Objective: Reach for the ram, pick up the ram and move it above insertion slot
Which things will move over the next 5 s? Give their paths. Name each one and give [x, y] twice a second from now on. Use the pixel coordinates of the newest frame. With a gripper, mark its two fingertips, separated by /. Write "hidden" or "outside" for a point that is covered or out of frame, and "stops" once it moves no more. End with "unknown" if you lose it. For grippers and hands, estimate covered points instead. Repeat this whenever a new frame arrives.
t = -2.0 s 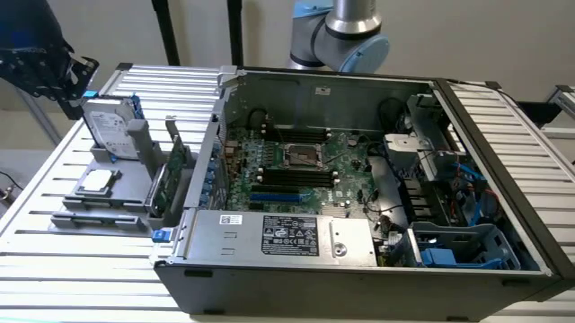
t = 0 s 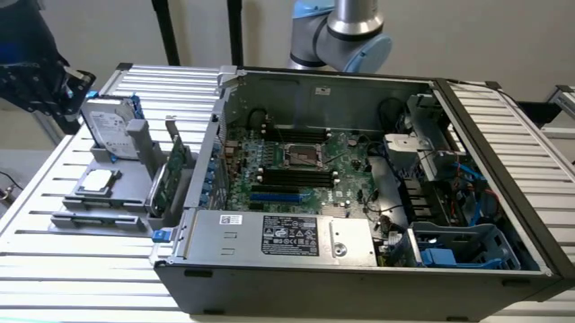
gripper: [75, 129]/[74, 129] [72, 138]/[71, 138] [68, 148]/[68, 148] [66, 155]/[66, 155] stops

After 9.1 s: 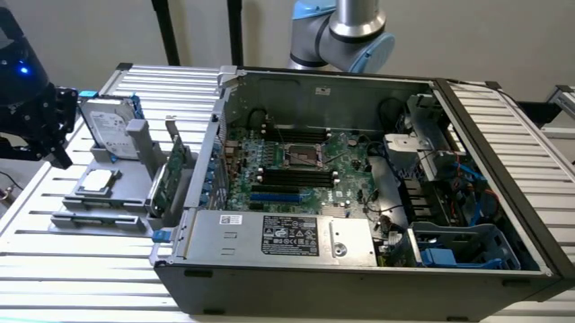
gripper: [65, 166]/[64, 166] [66, 166]/[65, 167] [69, 164]/[65, 169] [73, 162]/[63, 173] [75, 167]/[66, 178] [78, 171]/[69, 182] [81, 175]/[72, 186] [83, 179]/[75, 190] [85, 183]/[77, 194] [88, 187]/[80, 198] [90, 191]/[83, 202]

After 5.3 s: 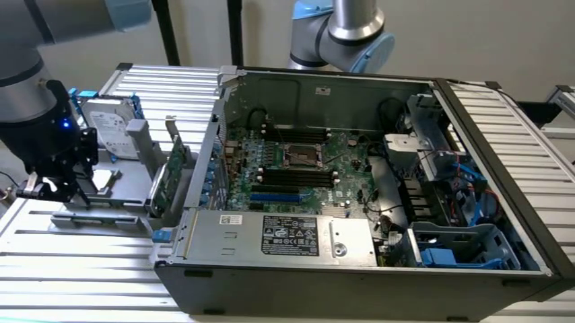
gripper: [91, 194]/[84, 205] [92, 199]/[85, 210] [94, 203]/[87, 215] [96, 207]/[89, 218] [98, 210]/[92, 221] [100, 213]/[94, 224] [101, 216]/[96, 227] [102, 217]/[96, 228] [102, 217]/[97, 228] [102, 217]/[97, 229] [100, 222]/[99, 224]

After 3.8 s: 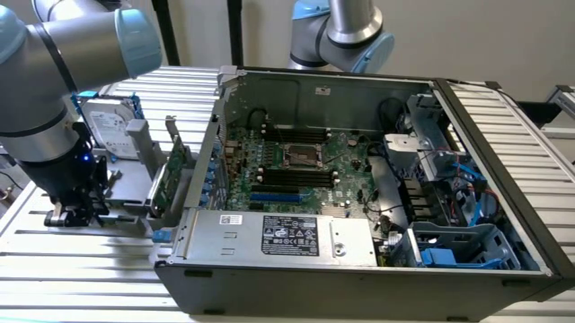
gripper: [102, 217]/[97, 228] [102, 217]/[97, 228] [101, 220]/[98, 226] [100, 222]/[99, 224] [100, 222]/[99, 224] [100, 222]/[99, 224] [100, 222]/[100, 223] [100, 221]/[100, 223] [101, 220]/[101, 222] stops

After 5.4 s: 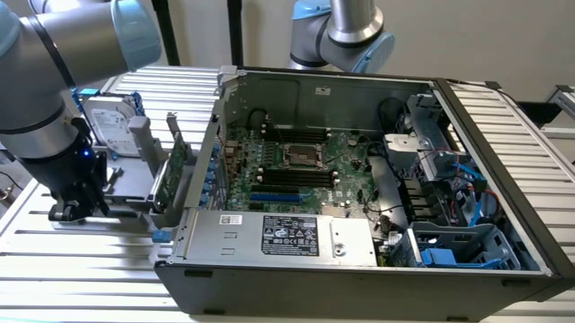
green RAM stick: [97, 214] [94, 209] [91, 205] [89, 200] [86, 195] [87, 186] [87, 178] [88, 169] [88, 159] [90, 149] [102, 141]
gripper: [101, 214]/[101, 216] [100, 212]/[100, 214] [99, 209]/[98, 211] [95, 203]/[94, 205] [91, 195]/[90, 197] [90, 186]/[89, 188] [91, 178]/[91, 180] [95, 169]/[94, 171] [99, 159]/[98, 161] [105, 147]/[104, 149] [117, 137]/[116, 138]

